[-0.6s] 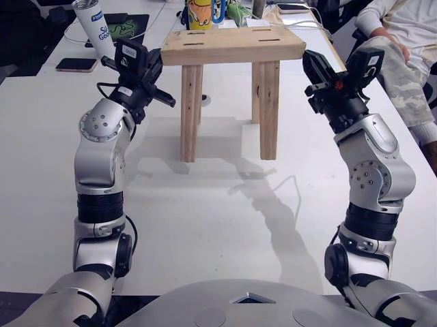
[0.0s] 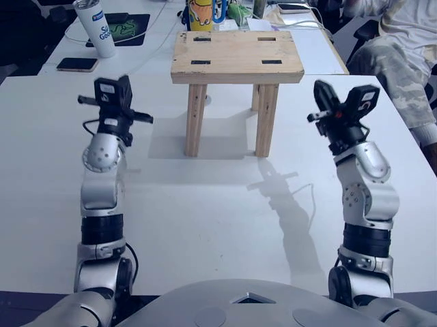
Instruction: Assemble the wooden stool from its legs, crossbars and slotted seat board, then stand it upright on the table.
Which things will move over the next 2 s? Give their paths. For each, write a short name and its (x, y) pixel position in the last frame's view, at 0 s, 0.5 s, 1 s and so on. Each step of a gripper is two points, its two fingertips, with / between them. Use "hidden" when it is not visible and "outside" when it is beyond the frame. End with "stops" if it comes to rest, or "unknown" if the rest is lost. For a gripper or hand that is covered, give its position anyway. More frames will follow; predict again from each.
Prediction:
left gripper: (123, 76)/(127, 76) (158, 140)/(160, 140) (160, 134)/(163, 134) (163, 130)/(166, 130) (164, 129)/(167, 129)
right gripper: (316, 82)/(320, 80) (291, 147)/(294, 146) (292, 134)/(295, 134) (294, 130)/(297, 130) (294, 128)/(297, 128)

